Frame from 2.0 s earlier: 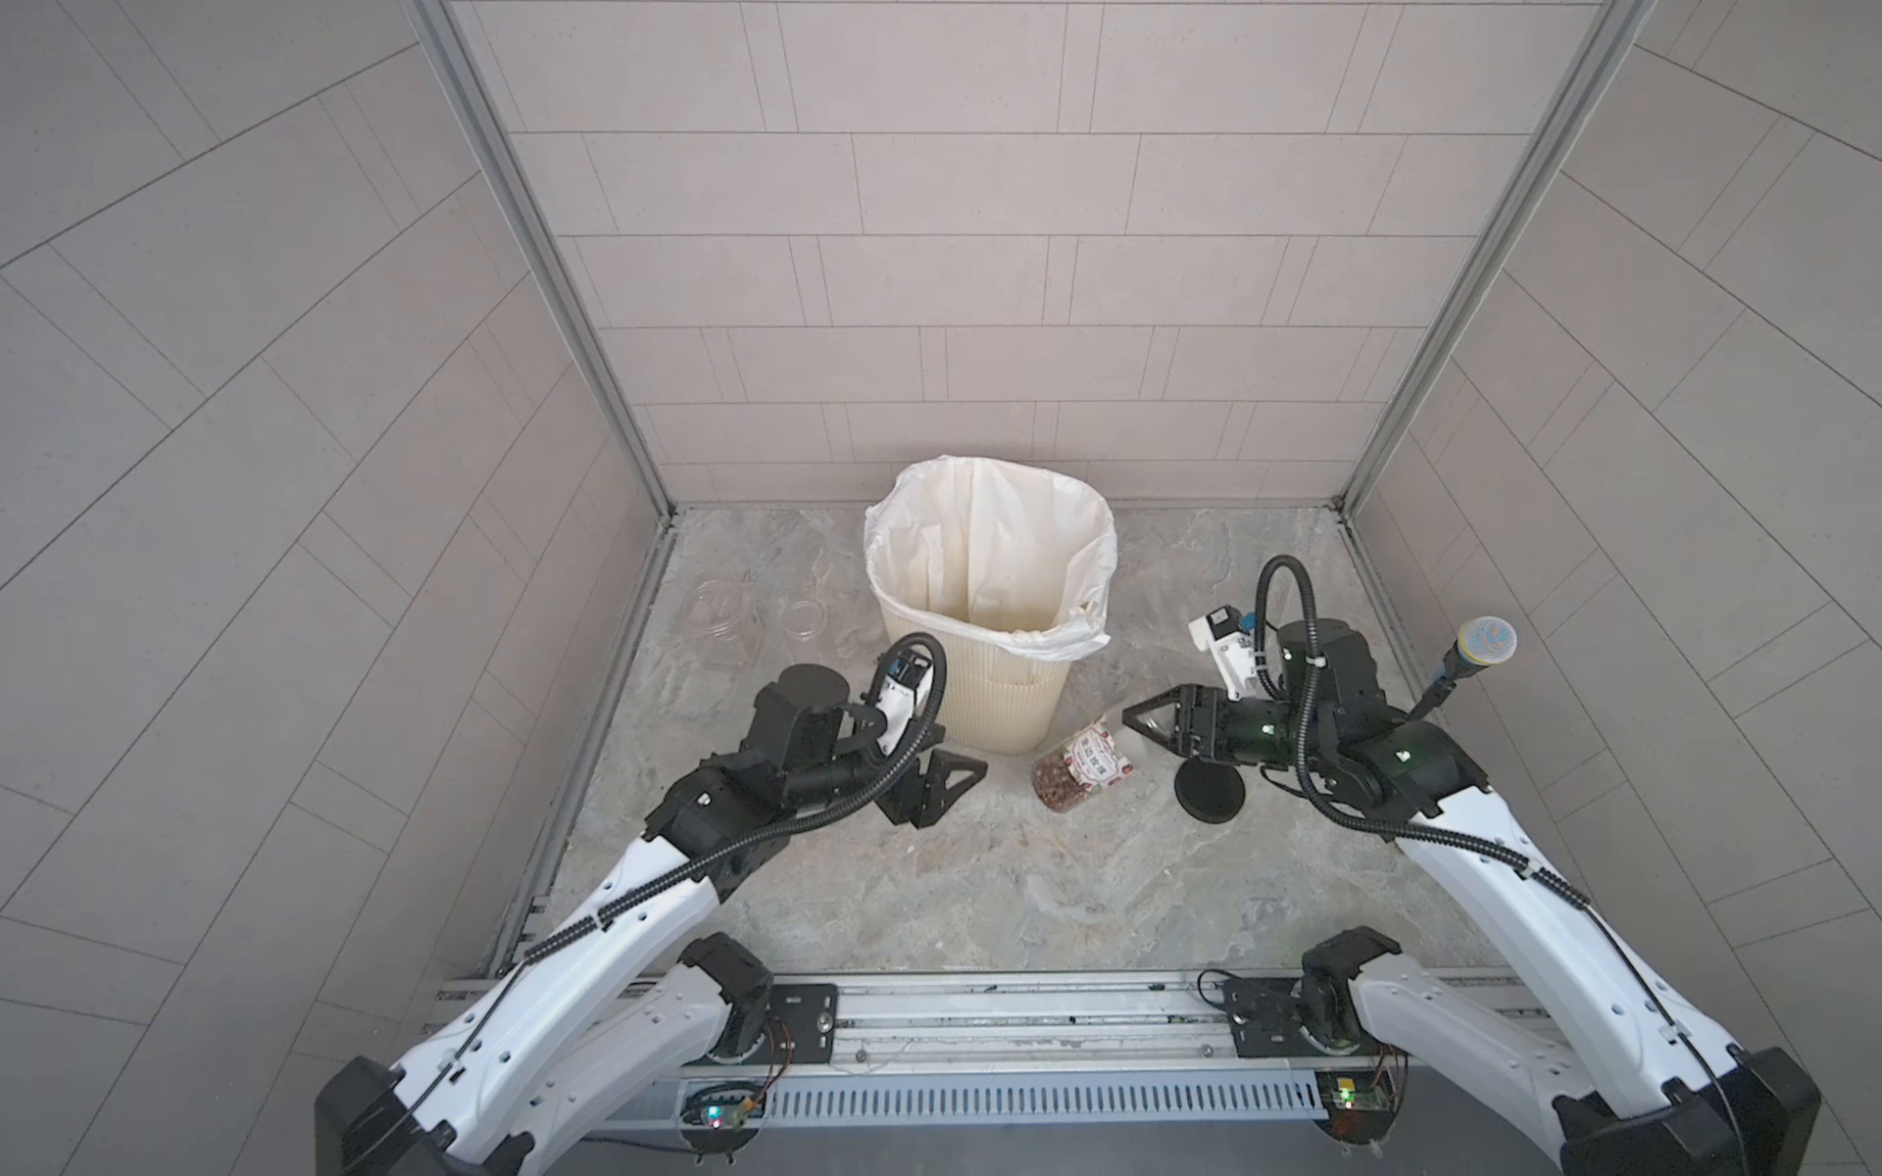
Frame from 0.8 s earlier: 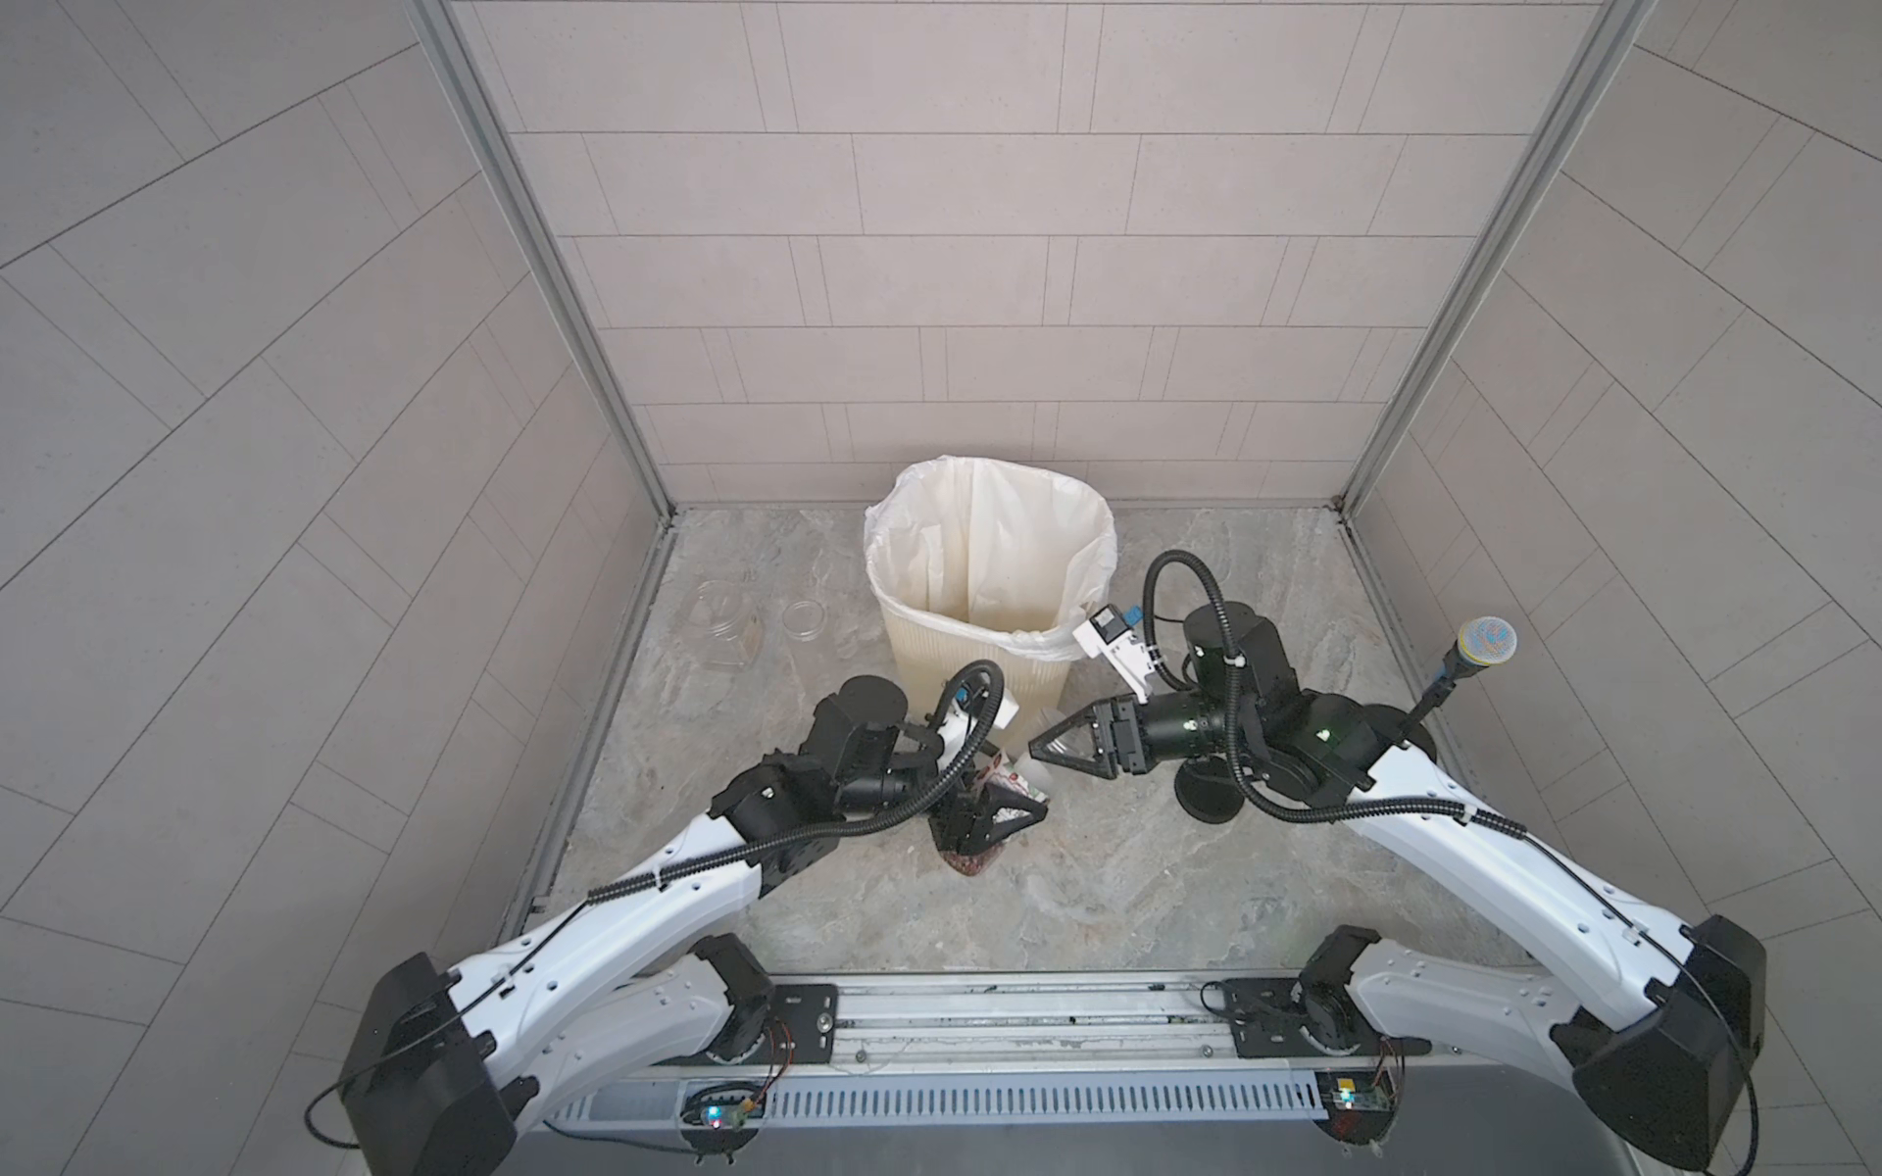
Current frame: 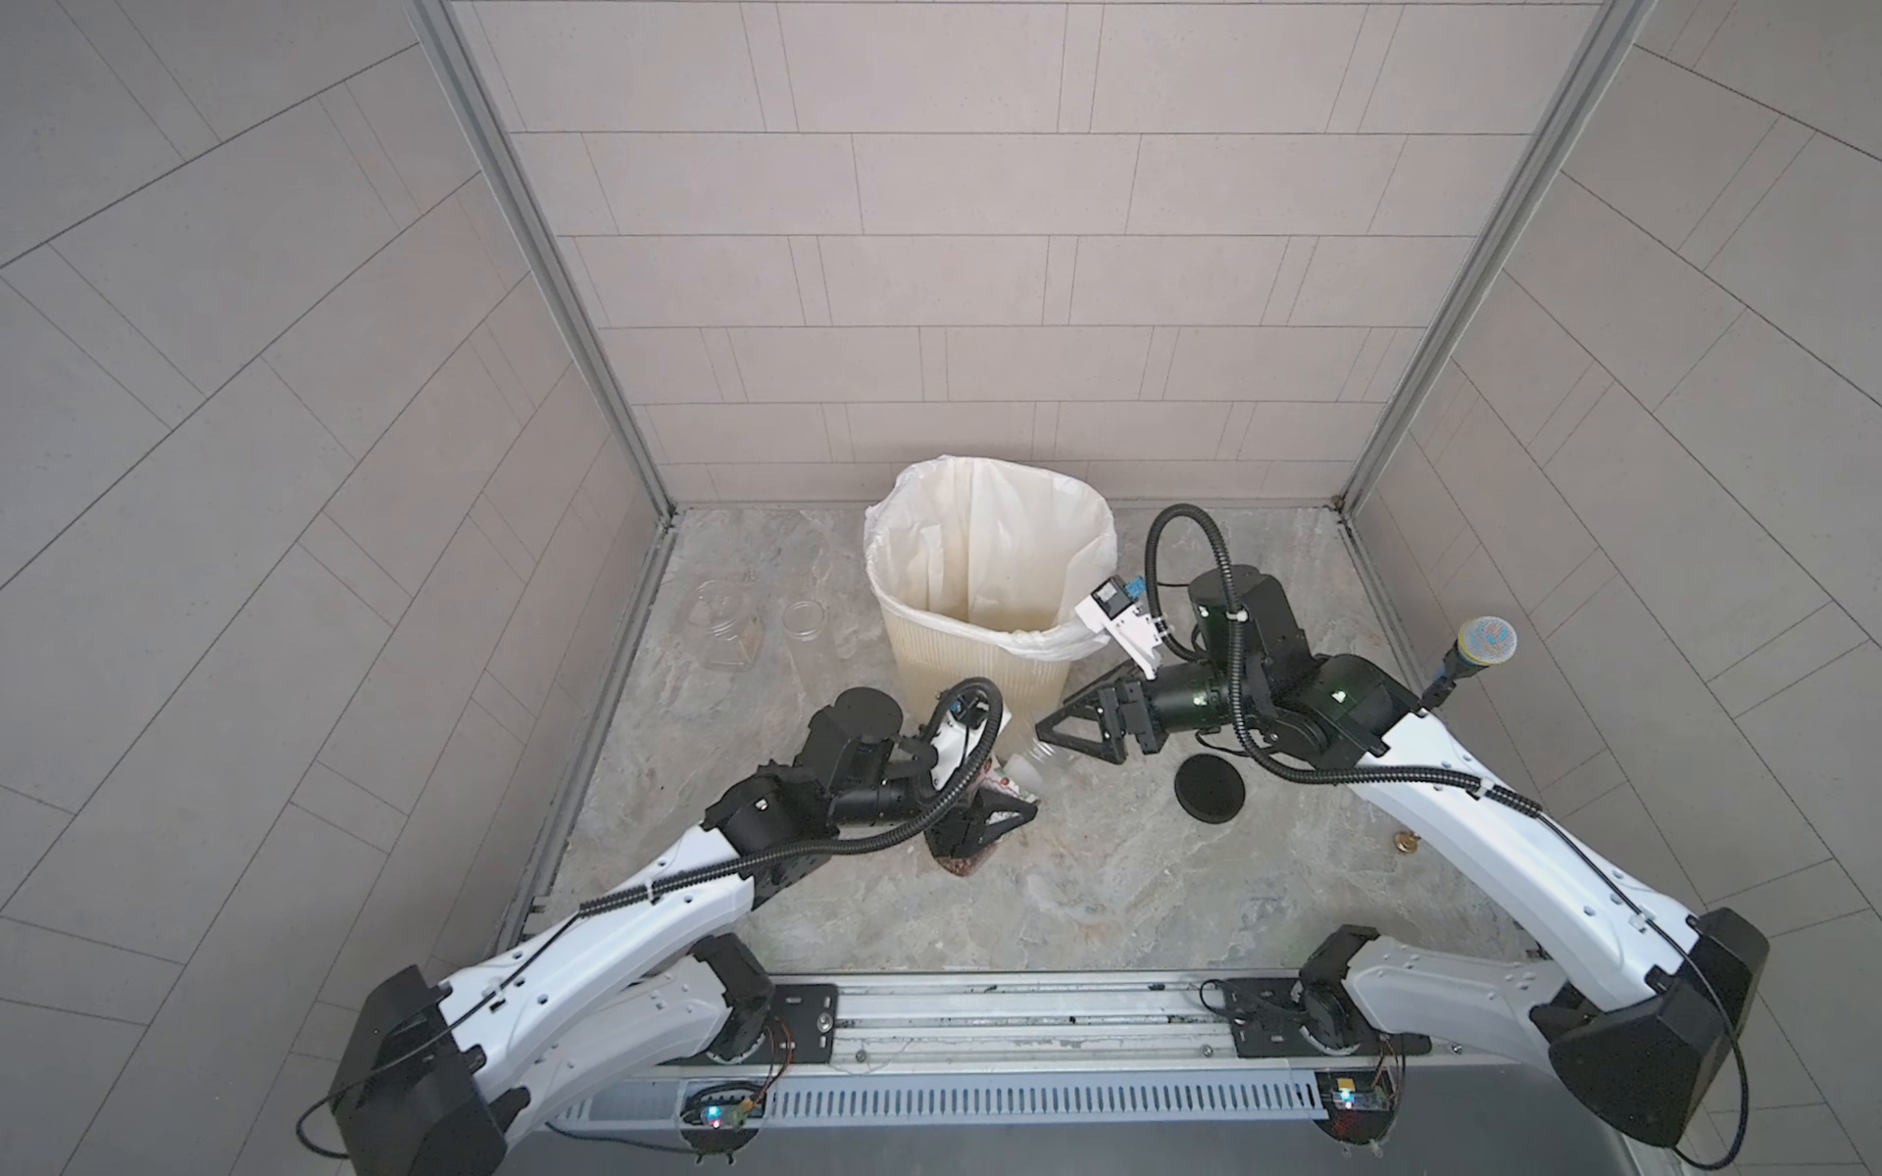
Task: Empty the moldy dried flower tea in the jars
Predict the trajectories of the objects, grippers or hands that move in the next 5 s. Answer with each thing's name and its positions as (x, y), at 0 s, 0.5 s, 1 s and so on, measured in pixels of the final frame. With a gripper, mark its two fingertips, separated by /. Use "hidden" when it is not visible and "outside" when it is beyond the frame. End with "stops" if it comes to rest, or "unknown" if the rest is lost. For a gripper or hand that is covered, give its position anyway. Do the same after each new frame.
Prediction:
clear jar with floral label: (997, 803) (993, 805) (997, 814) (1005, 815) (980, 791) (972, 783) (970, 784) (976, 799) (991, 810) (991, 791) (967, 771)
round translucent white lid: (1047, 744) (1043, 748) (1051, 756) (1060, 759) (1026, 735) (1014, 726) (1012, 726) (1022, 739) (1044, 748) (1046, 731) (1011, 714)
left gripper: (1038, 808)/(988, 759) (1034, 812)/(982, 759) (1038, 831)/(979, 761) (1041, 836)/(979, 759) (1027, 807)/(972, 747) (1022, 797)/(969, 744) (1020, 795)/(967, 745) (1022, 810)/(965, 752) (1027, 826)/(968, 750) (1026, 807)/(966, 738) (1015, 779)/(958, 727)
right gripper: (1035, 732)/(1038, 723) (1039, 755)/(1038, 742) (1055, 786)/(1052, 742) (1073, 813)/(1061, 729) (1050, 747)/(1050, 714) (1032, 731)/(1032, 715) (1021, 735)/(1018, 720) (1029, 753)/(1026, 726) (1046, 779)/(1036, 713) (1048, 780)/(1028, 702) (1018, 737)/(1011, 711)

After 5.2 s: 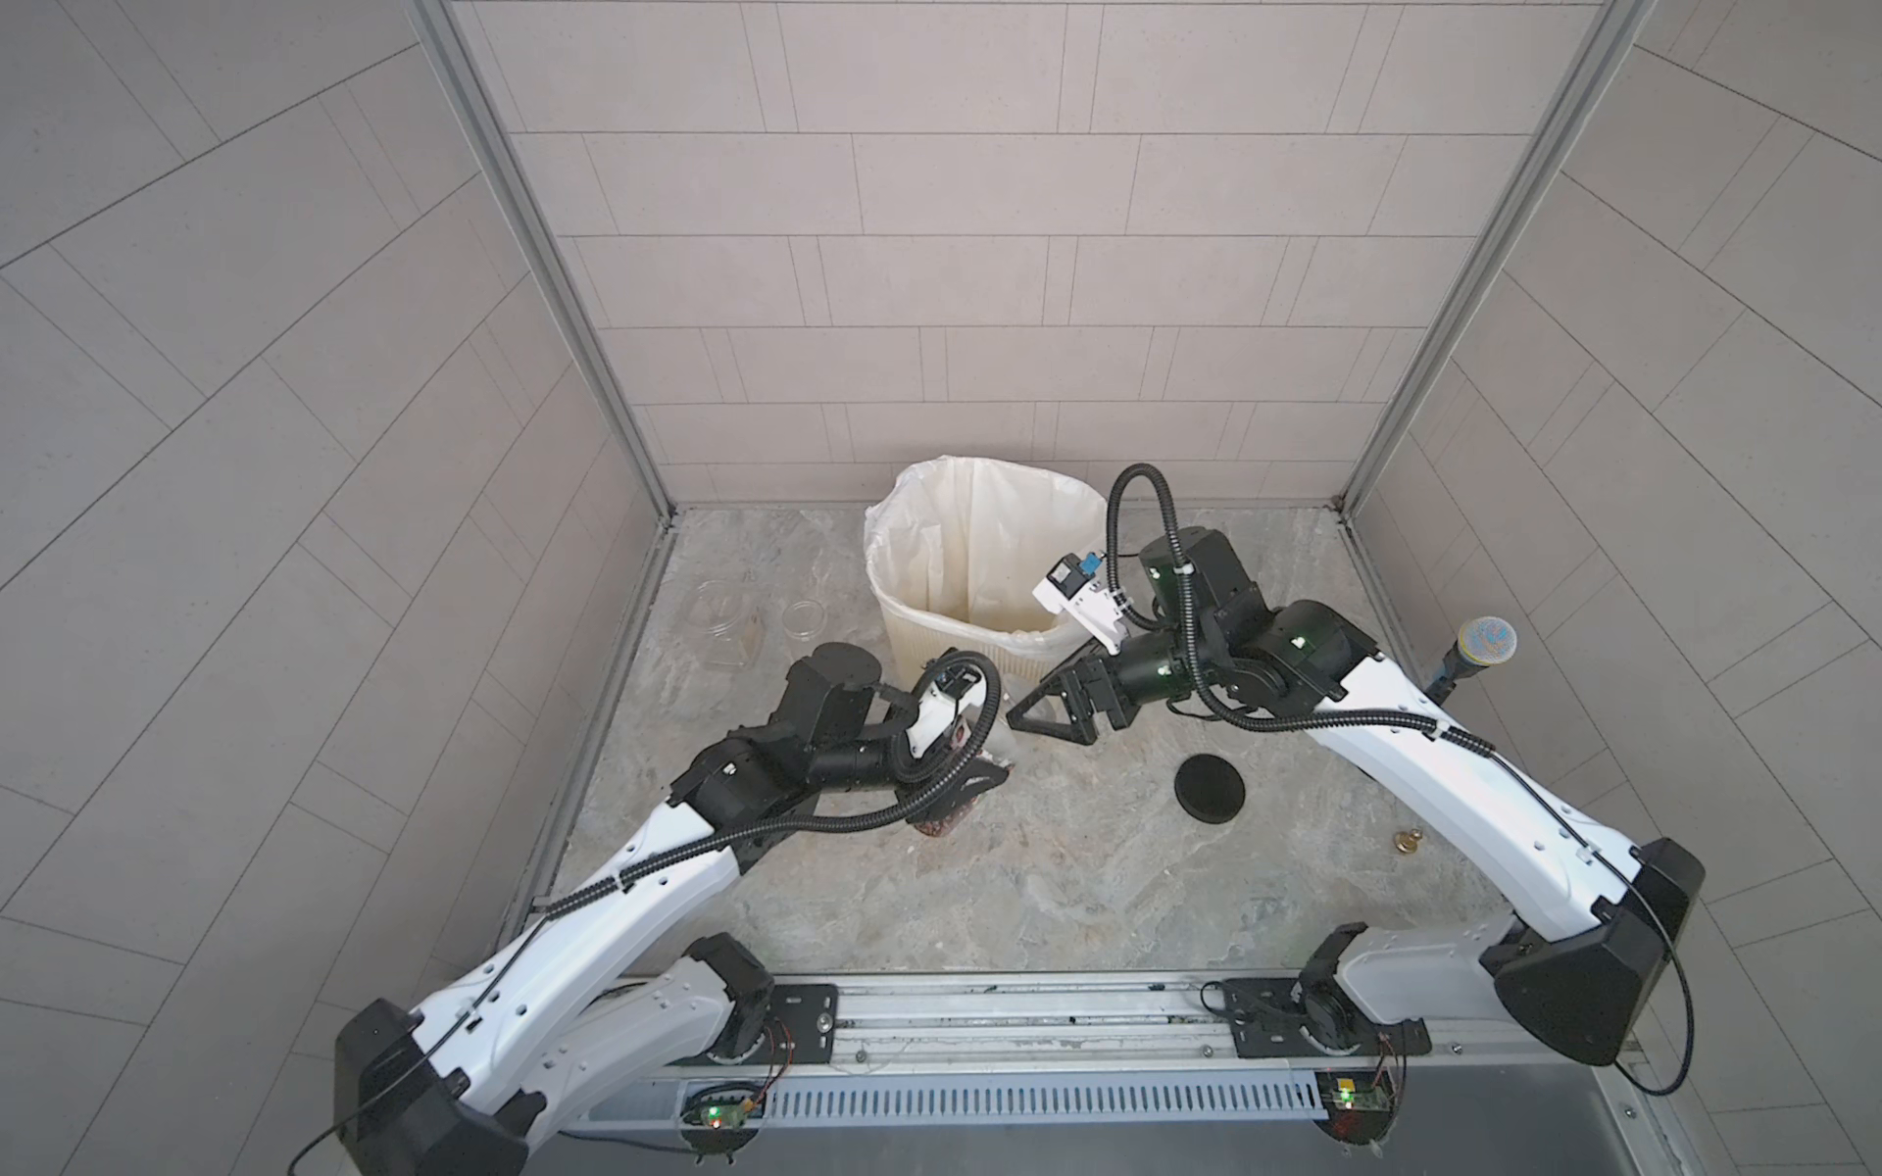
clear jar with floral label: (959, 764) (969, 778) (982, 796) (980, 790) (963, 781) (959, 784) (970, 804) (969, 797) (956, 786) (959, 794) (968, 801)
round translucent white lid: (1000, 709) (1014, 720) (1034, 735) (1031, 729) (1008, 721) (1003, 725) (1022, 743) (1019, 735) (1000, 727) (1008, 734) (1021, 740)
left gripper: (1012, 770)/(956, 723) (1016, 788)/(958, 731) (1022, 812)/(961, 742) (1019, 808)/(959, 739) (1013, 794)/(954, 738) (1009, 796)/(950, 743) (1011, 820)/(950, 751) (1009, 812)/(950, 746) (1003, 797)/(947, 744) (1003, 807)/(944, 748) (1005, 817)/(944, 751)
right gripper: (1009, 723)/(1006, 714) (1022, 743)/(1015, 711) (1040, 771)/(1027, 707) (1039, 757)/(1039, 682) (1010, 729)/(1008, 707) (1003, 737)/(1002, 726) (1022, 769)/(1012, 715) (1017, 760)/(1017, 693) (1003, 745)/(1000, 734) (1013, 765)/(1004, 738) (1023, 781)/(1007, 716)

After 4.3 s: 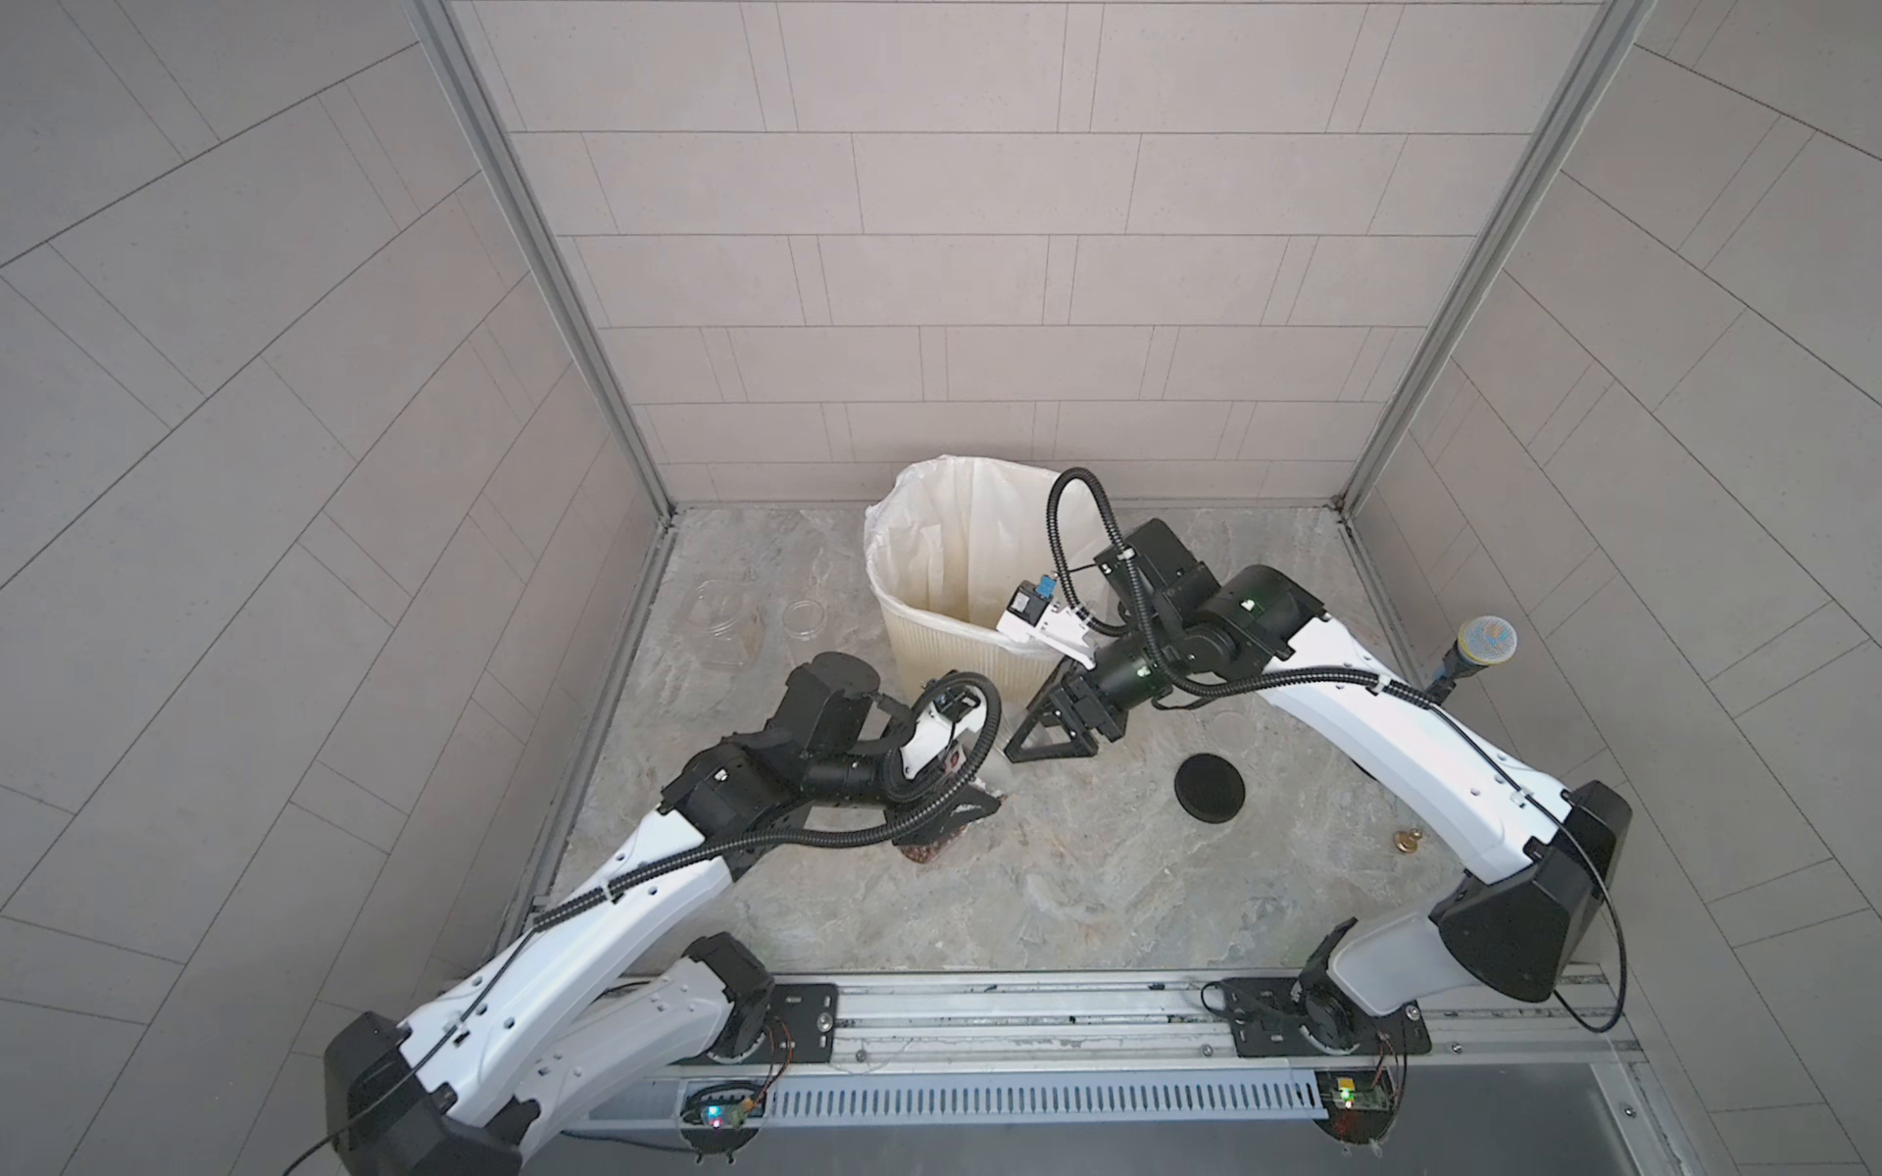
right gripper: (1009, 759)/(1003, 747) (1019, 775)/(1006, 725) (1029, 791)/(1009, 703) (1021, 773)/(1006, 705) (1014, 755)/(1004, 708) (1008, 757)/(997, 714) (1007, 751)/(1001, 696) (1007, 737)/(1015, 673) (1003, 741)/(1017, 676) (1013, 754)/(1012, 686) (1020, 753)/(1011, 687)

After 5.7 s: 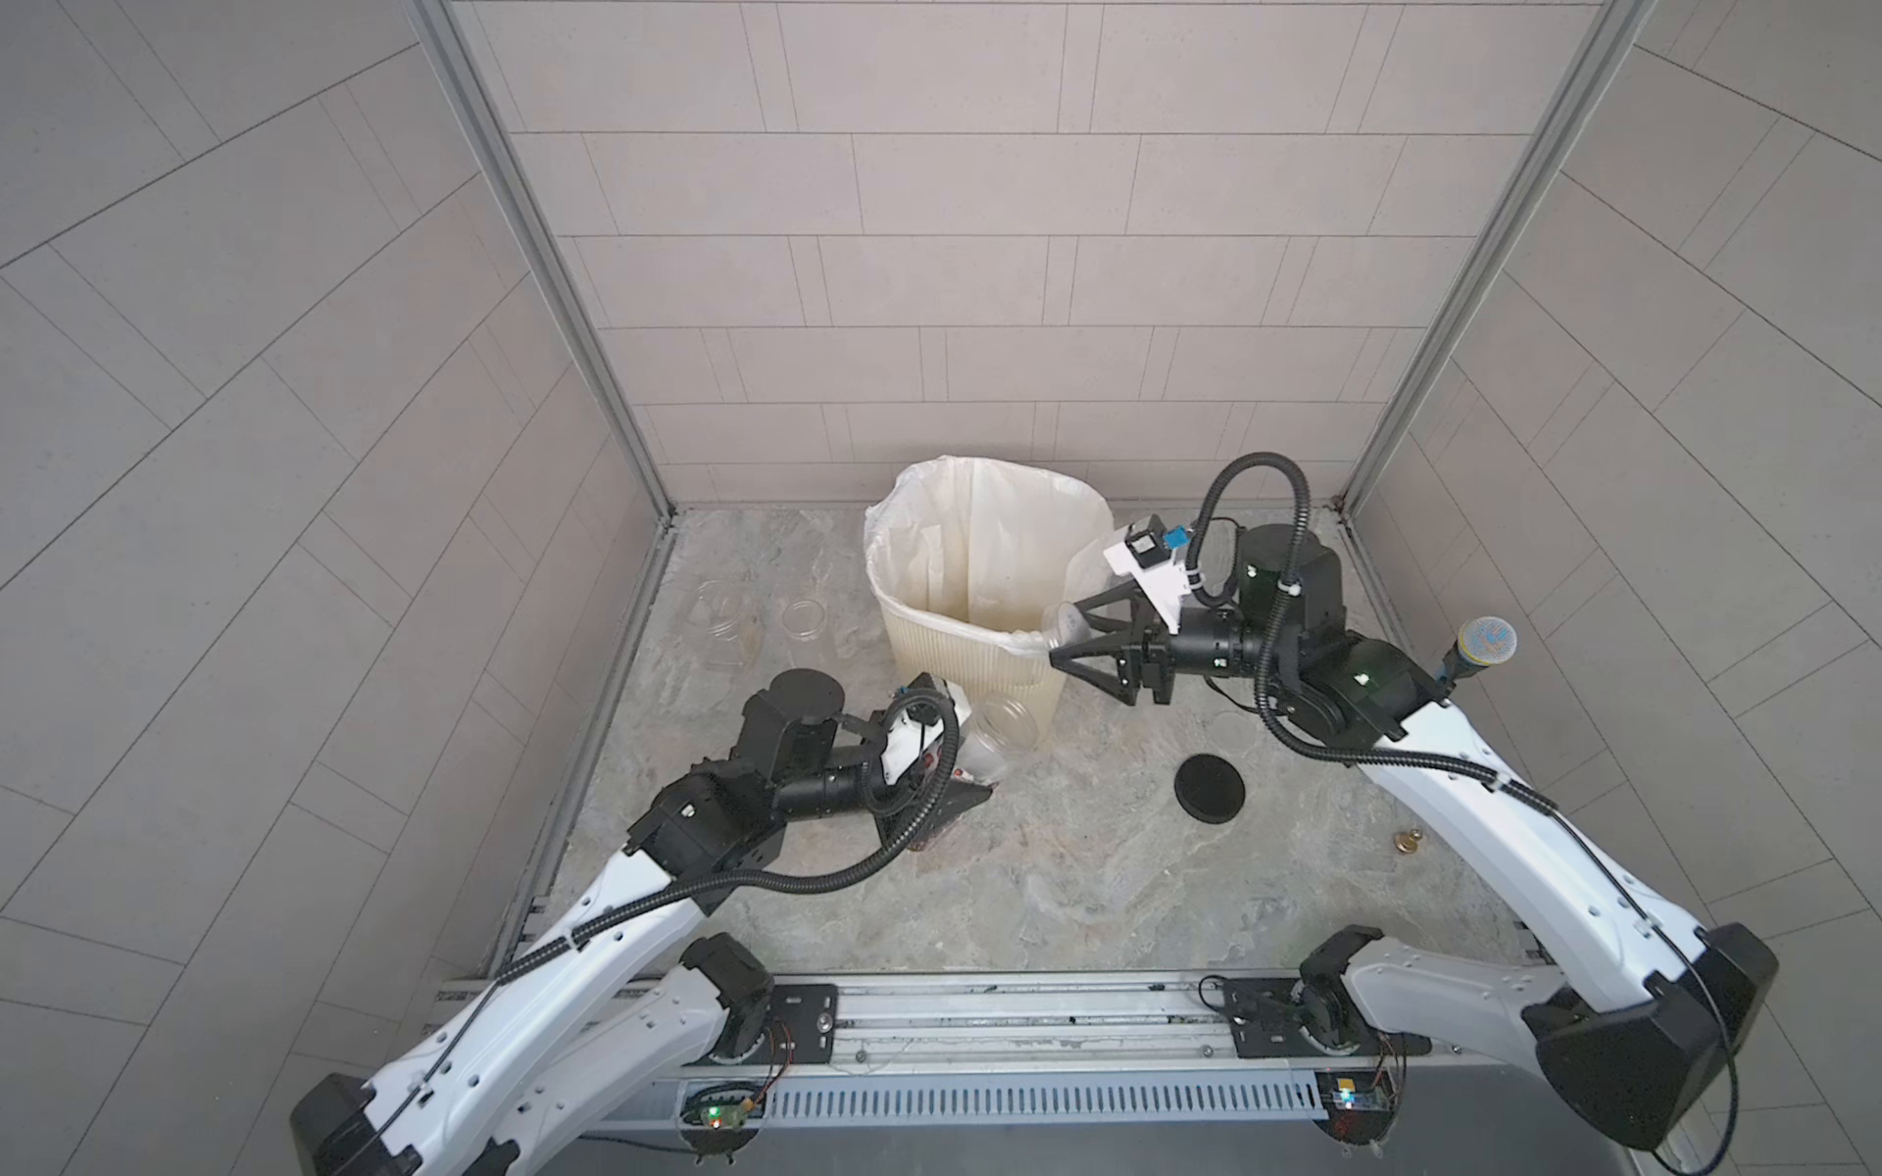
clear jar with floral label: (953, 767) (956, 753) (959, 759) (966, 754) (979, 738) (993, 719) (1037, 639) (1053, 583) (1053, 570) (1058, 563) (1074, 538)
round translucent white lid: (1062, 629) (1203, 544) hidden (1182, 673) stops
left gripper: (991, 791)/(932, 717) (997, 773)/(938, 709) (1000, 767)/(941, 709) (1007, 760)/(948, 701) (1020, 746)/(961, 689) (1034, 730)/(975, 677) (1073, 640)/(1018, 604) (1091, 577)/(1039, 554) (1092, 561)/(1045, 543) (1096, 557)/(1049, 539) (1090, 536)/(1058, 525)
right gripper: (1050, 659)/(1073, 606) (1170, 559)/(1212, 547) (1173, 632)/(1203, 617) (1159, 674)/(1195, 657) (1163, 639)/(1189, 626) (1171, 585)/(1184, 577) (1186, 521)/(1189, 512) (1141, 470)/(1144, 460) (1063, 504)/(1067, 492) (1050, 510)/(1060, 496) (1066, 488)/(1080, 475)

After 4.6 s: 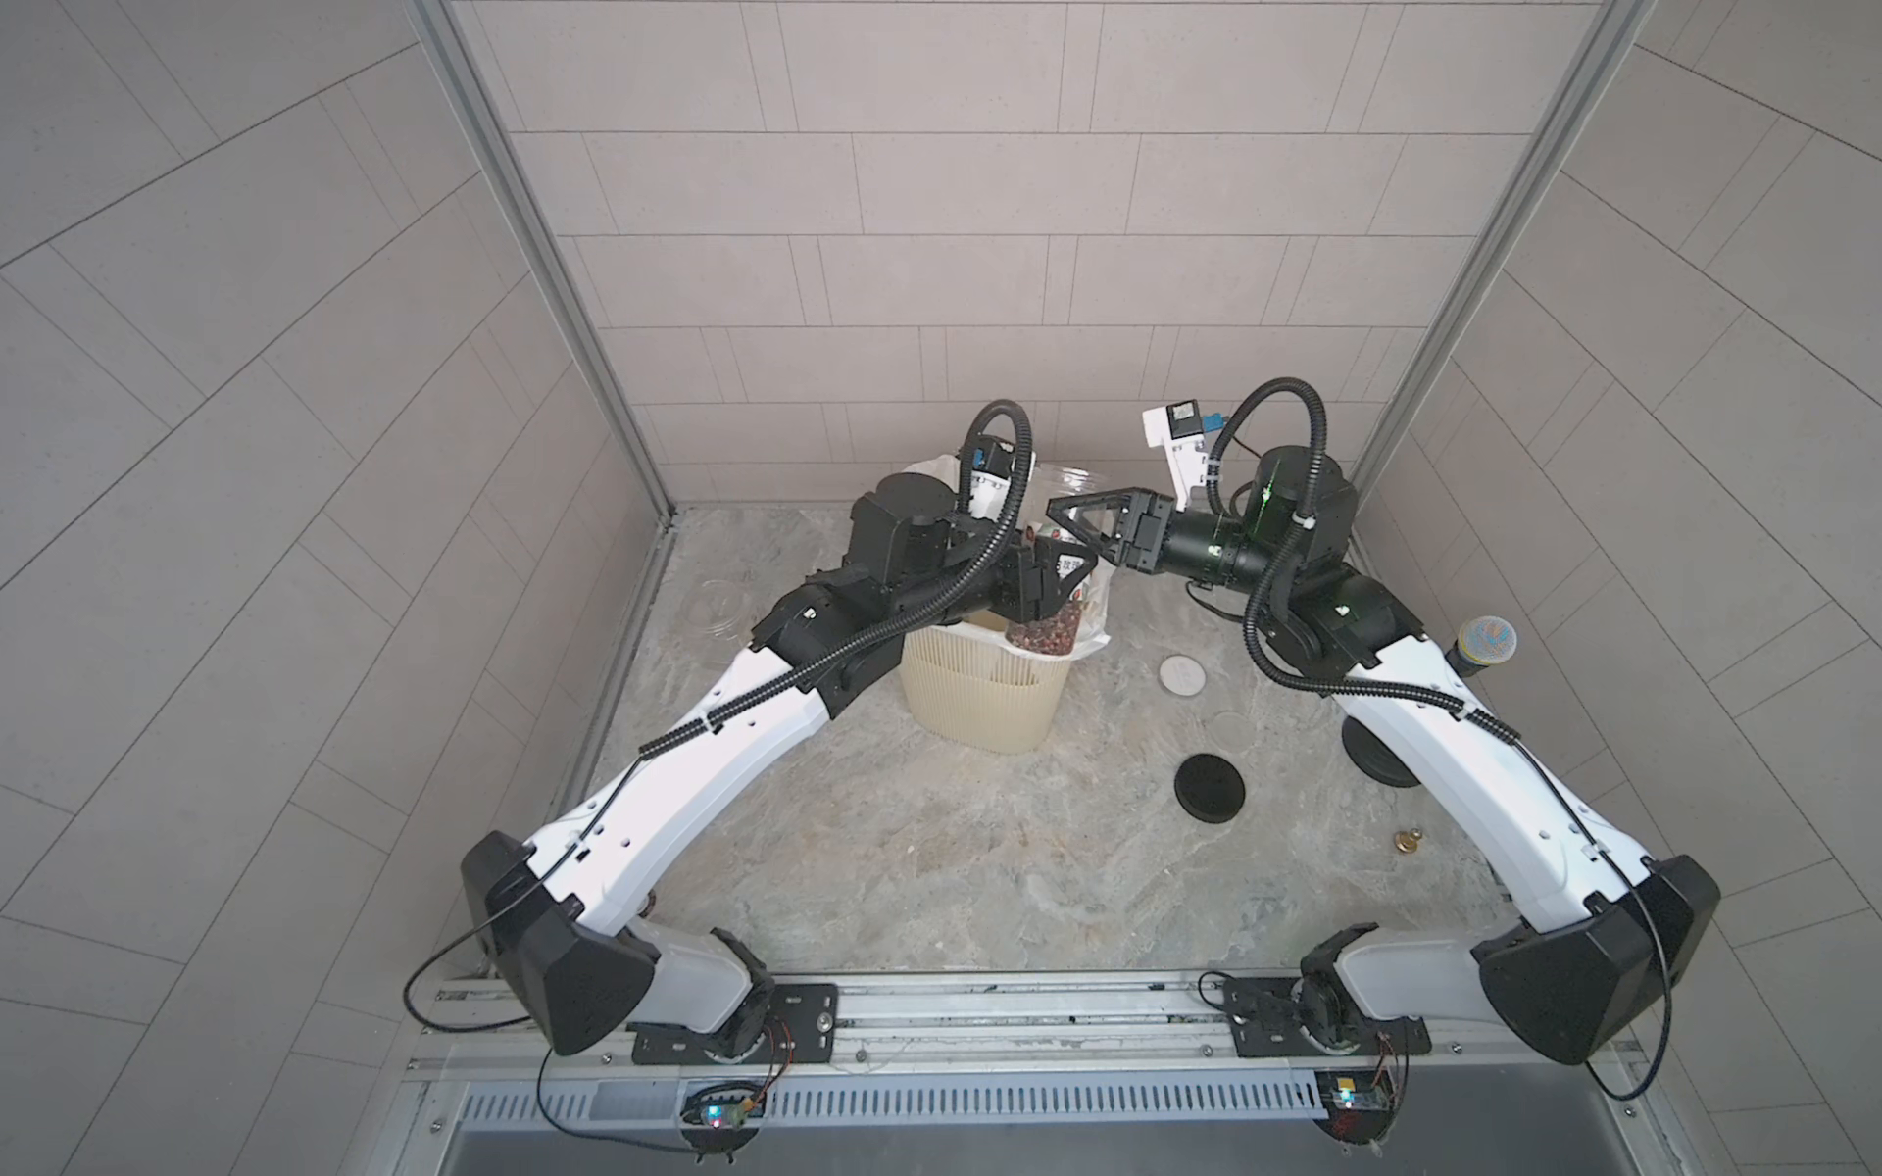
clear jar with floral label: (1059, 562) (1079, 529) (1123, 532) (1170, 547) (1153, 553) (1141, 550) (1132, 550) (1126, 550) (1117, 521) (1110, 499) (1105, 489)
left gripper: (1097, 556)/(1050, 538) (1088, 529)/(1062, 520) (1056, 505)/(1046, 499) (1035, 494)/(1029, 488) (1056, 509)/(1053, 503) (1076, 544)/(1070, 535) (1076, 559)/(1070, 550) (1050, 547)/(1047, 538) (1042, 519)/(1040, 510) (1040, 505)/(1038, 496) (1039, 499)/(1036, 490)
right gripper: (1047, 512)/(1059, 497) (1073, 479)/(1088, 467) (1099, 502)/(1124, 480) (1120, 538)/(1158, 506) (1085, 582)/(1135, 520) (1082, 579)/(1129, 512) (1079, 603)/(1118, 517) (1076, 612)/(1112, 517) (1083, 568)/(1122, 497) (1113, 520)/(1139, 490) (1129, 498)/(1147, 485)

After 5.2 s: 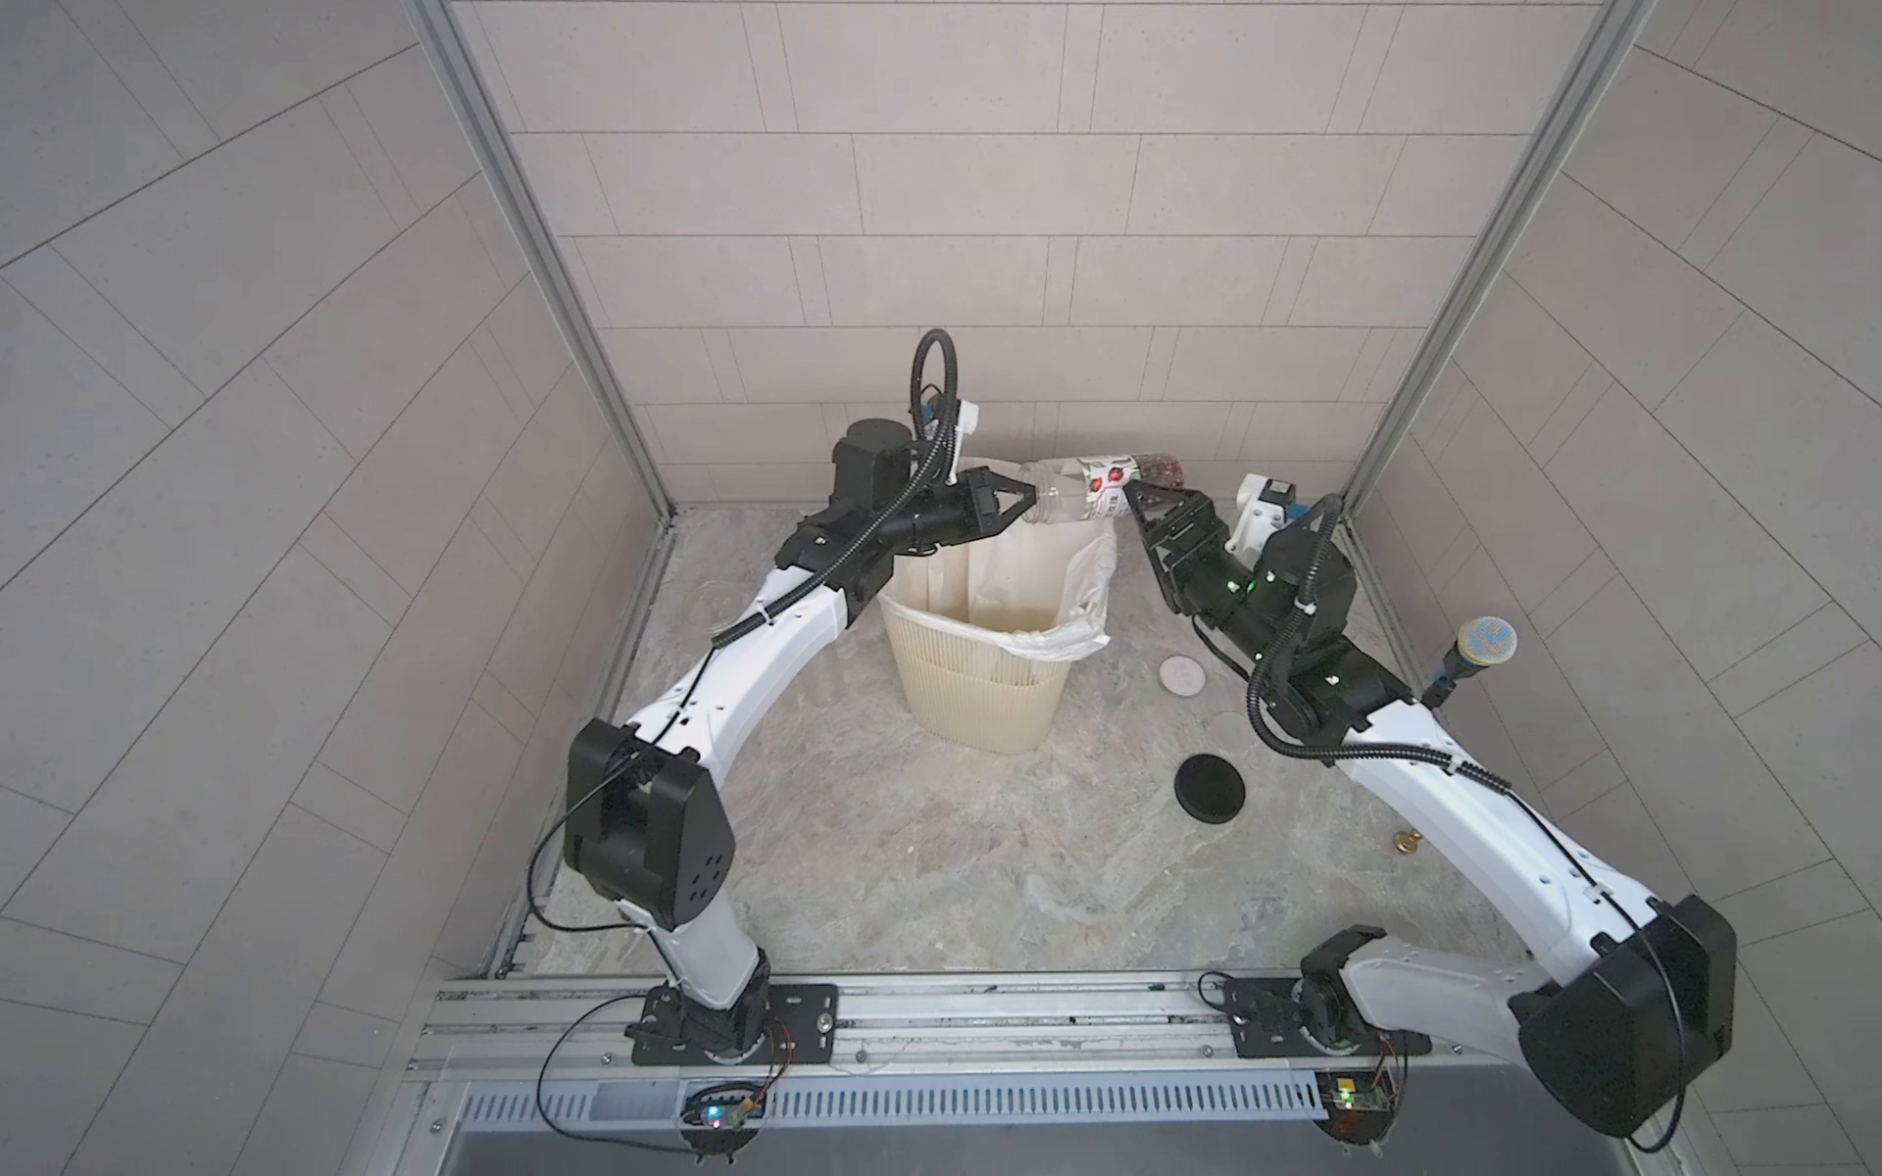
clear jar with floral label: (1103, 485) (1103, 473) (1103, 465) (1109, 467) (1099, 482) (1076, 500) (1063, 497) (1049, 493) (1035, 488) (1027, 487) (1055, 483)
left gripper: (1038, 497)/(1035, 488) (1038, 488)/(1035, 479) (1038, 483)/(1035, 474) (1023, 479)/(1020, 470) (957, 479)/(954, 470) (914, 485)/(912, 476) (907, 495)/(903, 486) (900, 504)/(895, 495) stops
right gripper: (1126, 491)/(1147, 479) (1118, 444)/(1147, 450) (1123, 430)/(1150, 442) (1132, 432)/(1153, 447) (1100, 446)/(1129, 457) (1050, 476)/(1094, 473) (1035, 474)/(1079, 472) (1020, 472)/(1065, 471) (1007, 467)/(1051, 469) (1001, 467)/(1045, 470) (1028, 465)/(1072, 466)

